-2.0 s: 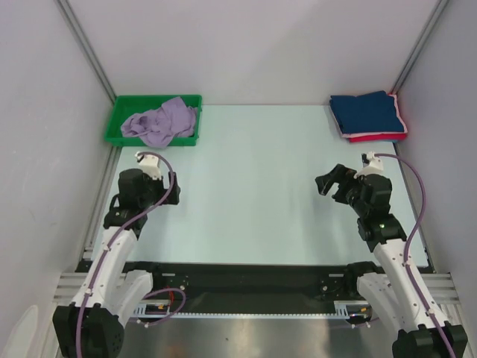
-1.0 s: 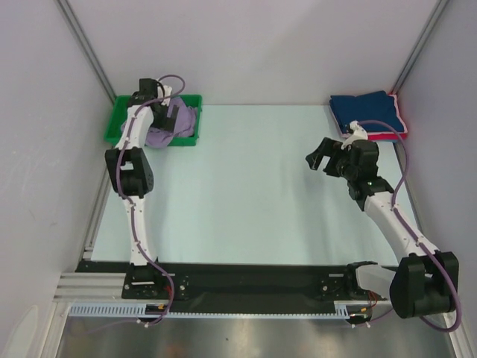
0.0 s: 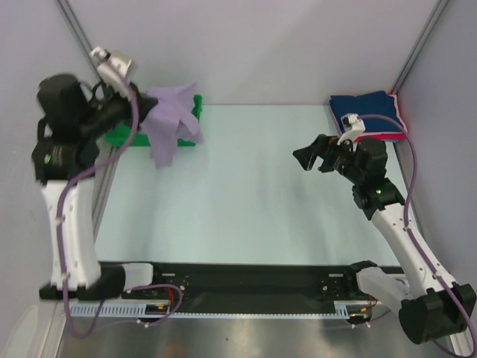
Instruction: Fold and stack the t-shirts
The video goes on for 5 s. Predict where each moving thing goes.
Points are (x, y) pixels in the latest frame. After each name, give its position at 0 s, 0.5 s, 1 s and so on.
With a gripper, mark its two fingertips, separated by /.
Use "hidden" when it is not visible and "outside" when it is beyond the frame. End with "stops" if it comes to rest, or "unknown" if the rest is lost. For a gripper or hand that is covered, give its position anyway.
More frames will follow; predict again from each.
purple t-shirt: (170, 121) (223, 242) (232, 213) (232, 214) (232, 214) (245, 209) (250, 209) (252, 209) (264, 184) (265, 144) (261, 145)
robot's left gripper: (157, 99)/(157, 99) (211, 175)/(211, 175) (223, 135)/(239, 147) (188, 201)/(200, 209) (194, 215)/(203, 223) (202, 216)/(209, 224) (205, 204)/(213, 212) (207, 217)/(209, 219) (198, 171)/(198, 171) (150, 117)/(150, 117) (148, 102)/(148, 102)
robot's right gripper: (295, 152)/(315, 150) (294, 166)/(313, 161) (289, 184)/(303, 185) (266, 192)/(283, 193) (266, 183)/(266, 183) (311, 178)/(311, 178) (320, 184)/(320, 184) (321, 184)/(321, 184) (344, 144)/(344, 144) (384, 98)/(384, 98) (370, 93)/(370, 93)

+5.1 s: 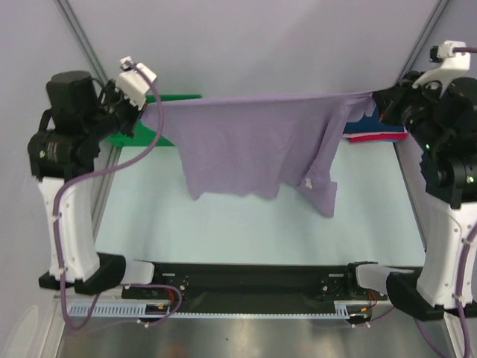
purple t-shirt: (260, 145) (275, 167) (260, 182) (260, 186) (264, 190) (264, 190) (264, 188) (265, 184) (267, 148) (276, 94) (286, 130)
robot's left gripper: (142, 107)/(142, 107) (115, 132)/(115, 132) (166, 108)/(166, 108) (176, 107)/(193, 116) (191, 183)/(200, 199) (180, 227)/(184, 246) (180, 231)/(180, 231) (167, 210)/(167, 210) (160, 136)/(160, 136) (148, 42)/(148, 42) (167, 144)/(167, 144)
robot's right gripper: (378, 92)/(378, 92) (427, 116)/(427, 116) (335, 83)/(335, 83) (306, 86)/(324, 88) (348, 166)/(366, 177) (342, 217)/(356, 233) (336, 234)/(339, 238) (344, 214)/(344, 214) (358, 125)/(358, 125) (409, 25)/(409, 25) (372, 143)/(372, 143)

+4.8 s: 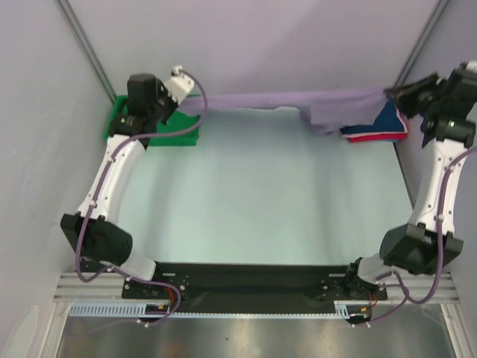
purple t-shirt: (291, 106) (276, 176) (272, 177) (274, 169) (274, 166) (274, 166) (274, 167) (277, 181) (279, 189) stops
robot's left gripper: (165, 103)/(165, 103) (168, 208)/(168, 208) (171, 208)/(171, 208) (178, 179)/(178, 179) (169, 161)/(179, 169) (179, 189)/(185, 200) (181, 199)/(181, 199) (181, 224)/(181, 224) (180, 211)/(185, 218) (181, 204)/(185, 209) (181, 199)/(185, 204)
robot's right gripper: (388, 91)/(388, 91) (356, 200)/(356, 200) (349, 202)/(349, 202) (347, 174)/(347, 174) (350, 164)/(356, 171) (354, 198)/(361, 208) (356, 210)/(356, 210) (367, 223)/(368, 226) (333, 184)/(339, 189) (269, 225)/(272, 224) (265, 208)/(267, 208)

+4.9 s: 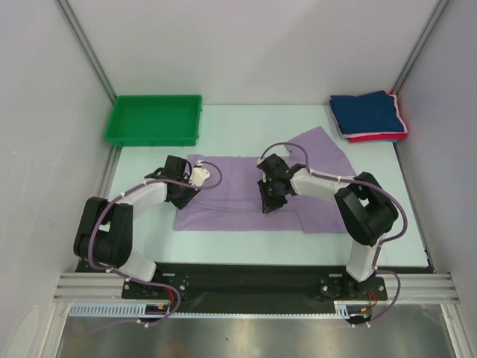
robot's left gripper: (181, 199)/(185, 204) (178, 195)/(185, 201) (177, 191)/(184, 198) (179, 192)/(186, 198) (183, 195)/(183, 195) (183, 195)/(183, 195) (183, 194)/(183, 194) (177, 191)/(183, 196) (180, 189)/(189, 201) (187, 216)/(190, 222) (186, 227)/(186, 227)
robot's right gripper: (265, 211)/(267, 211) (272, 195)/(274, 195) (294, 201)/(304, 200) (297, 213)/(301, 212) (299, 207)/(299, 207) (299, 204)/(301, 204) (299, 196)/(299, 196) (295, 193)/(302, 192) (337, 196)/(347, 201) (356, 218)/(362, 225) (370, 226)/(370, 226)

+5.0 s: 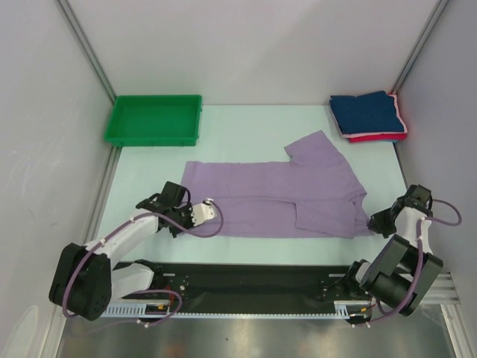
purple t-shirt: (279, 195) (277, 201) (277, 201) (277, 201) (277, 201) (276, 202) (270, 207) (273, 213) stops
robot's left gripper: (185, 228)/(185, 228) (172, 193)/(184, 209) (173, 168)/(187, 174) (176, 172)/(189, 176) (181, 168)/(192, 171) (190, 170)/(190, 170) (182, 170)/(182, 170) (179, 191)/(179, 191) (178, 200)/(180, 202) (172, 191)/(181, 202) (173, 191)/(183, 201)
robot's right gripper: (370, 226)/(370, 226) (375, 186)/(382, 197) (332, 126)/(341, 129) (314, 138)/(325, 139) (318, 137)/(318, 137) (324, 144)/(324, 144) (349, 178)/(349, 178) (359, 199)/(359, 199) (356, 211)/(362, 217) (331, 184)/(341, 190) (317, 196)/(325, 198)

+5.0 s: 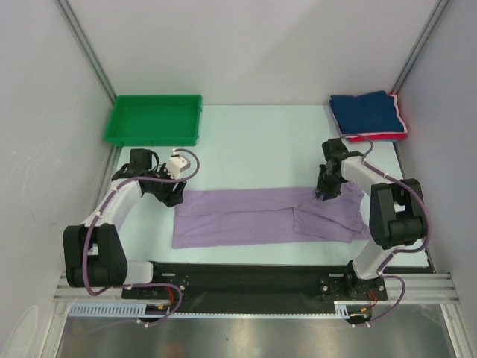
robot's left gripper: (173, 191)/(183, 201) (173, 191)/(183, 200) (174, 191)/(183, 200) (174, 191)/(183, 200) (176, 191)/(186, 200) (176, 190)/(186, 200) (171, 182)/(187, 193) (183, 190)/(186, 192) (173, 202)/(173, 202) (160, 201)/(170, 206) (176, 201)/(182, 206)
robot's right gripper: (318, 197)/(323, 199) (319, 198)/(319, 198) (313, 226)/(313, 226) (313, 216)/(320, 219) (326, 210)/(326, 210) (323, 227)/(323, 227) (350, 196)/(359, 201) (352, 191)/(352, 191) (342, 168)/(349, 172) (358, 194)/(367, 202) (356, 220)/(356, 221)

